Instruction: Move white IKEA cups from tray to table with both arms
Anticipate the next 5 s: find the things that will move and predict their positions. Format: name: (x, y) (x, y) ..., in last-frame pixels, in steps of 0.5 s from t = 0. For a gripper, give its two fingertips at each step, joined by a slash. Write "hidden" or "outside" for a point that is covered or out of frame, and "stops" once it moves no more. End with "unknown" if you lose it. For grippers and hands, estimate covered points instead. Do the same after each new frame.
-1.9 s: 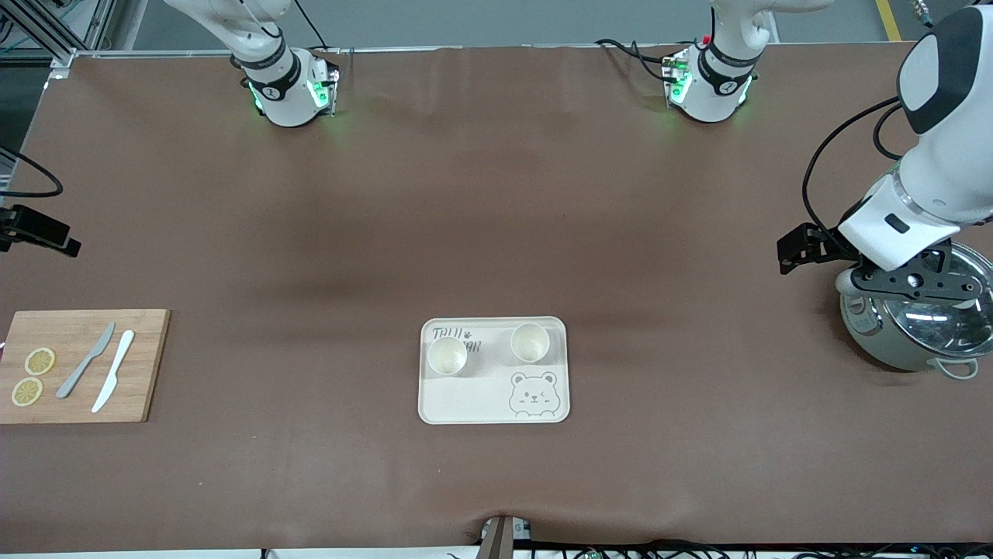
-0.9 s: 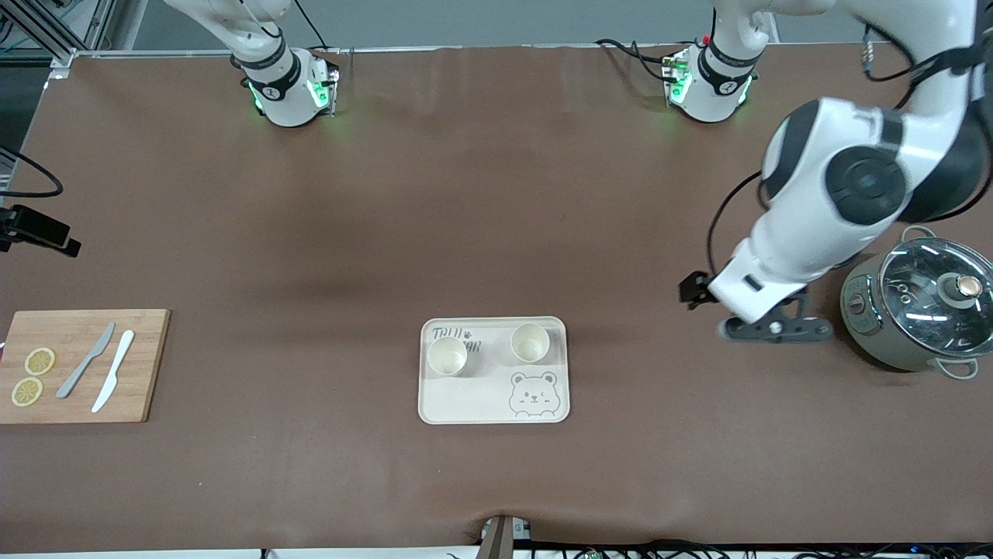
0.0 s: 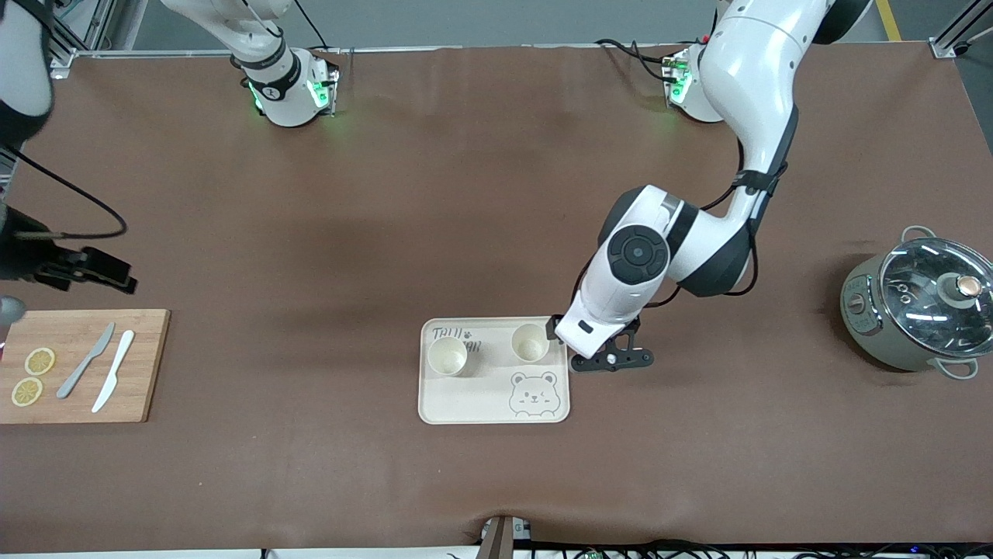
white cup: (531, 342) (531, 342) (531, 342) (531, 342) (531, 342) (531, 342) (540, 341) (597, 327) (654, 302) (672, 288) (677, 282)
robot's left gripper: (560, 339)/(607, 335) (536, 344)/(581, 340) (527, 341)/(570, 337) (521, 342)/(563, 338) (520, 346)/(559, 342) (534, 347)/(544, 346) (545, 349)/(547, 349) (616, 334)/(617, 333) (669, 305)/(671, 305) (697, 292)/(698, 292) (689, 288)/(690, 288)
robot's right gripper: (75, 286)/(134, 289) (185, 314)/(240, 317) (295, 327)/(345, 333) (349, 340)/(395, 344) (390, 346)/(433, 350) (396, 350)/(439, 354) (404, 352)/(445, 356) stops

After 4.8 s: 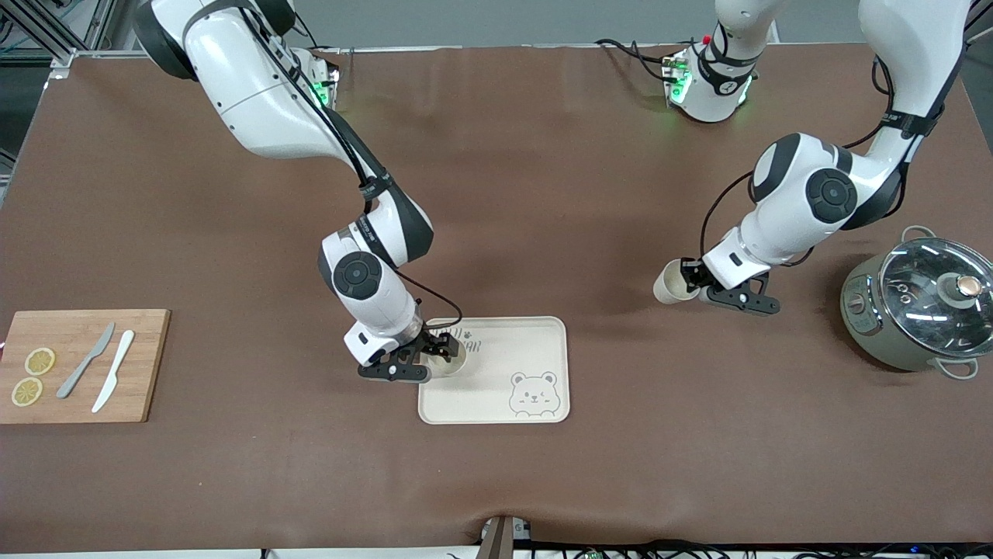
white cup: (447, 356) (447, 356) (442, 356) (441, 355) (359, 348) (277, 340) (222, 341) (209, 355) (224, 367) (233, 371) (237, 372)
white cup: (675, 281) (683, 283) (686, 287) (689, 292) stops
robot's left gripper: (689, 289)/(691, 289) (697, 291)/(698, 291) (699, 295)/(701, 295) (702, 300)/(704, 300) (700, 305)/(703, 305) (697, 300)/(731, 308) (705, 297)/(750, 305) (772, 317)/(824, 323) (796, 347)/(850, 351) (726, 358)/(781, 354) (671, 354)/(726, 344)
robot's right gripper: (406, 356)/(448, 358) (416, 357)/(442, 358) (428, 359)/(432, 359) (430, 360)/(432, 361) (414, 347)/(416, 347) (293, 337)/(295, 336) (177, 352)/(179, 351) (193, 367)/(195, 366) (209, 381)/(211, 380) (220, 382)/(222, 382) (223, 385)/(224, 384)

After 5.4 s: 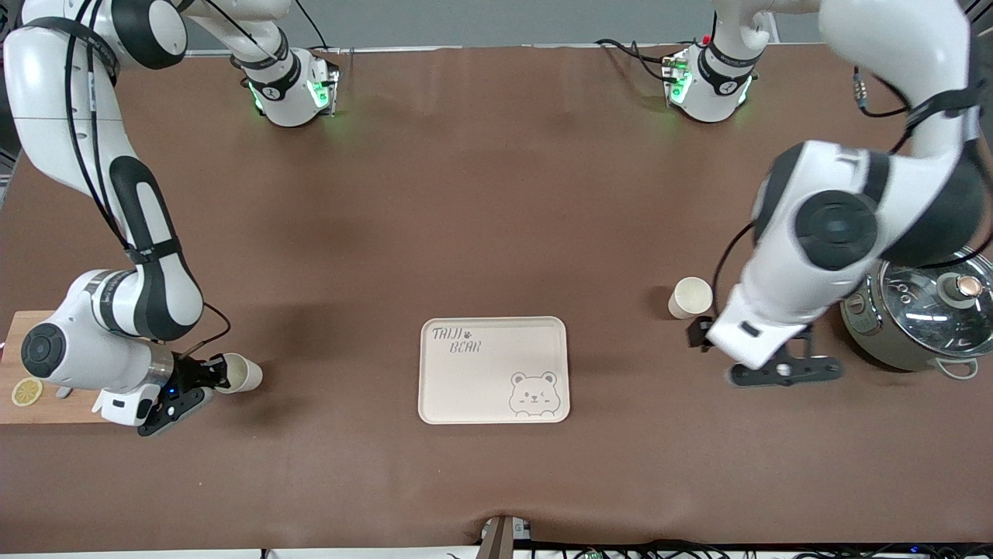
robot's left gripper: (705, 346)/(765, 341) (838, 268)/(908, 271) (831, 221)/(900, 227) (847, 222)/(914, 230) (849, 227)/(916, 238) (846, 232)/(913, 243) (845, 238)/(911, 246) (838, 238)/(905, 246) stops
robot's right gripper: (225, 385)/(226, 384) (225, 385)/(226, 384) (223, 387)/(229, 383) (204, 398)/(237, 376) (181, 389)/(219, 362) (102, 331)/(151, 306) (52, 259)/(113, 252) outside/(65, 253) (14, 255)/(73, 265) (25, 259)/(84, 268) (28, 261)/(89, 270)

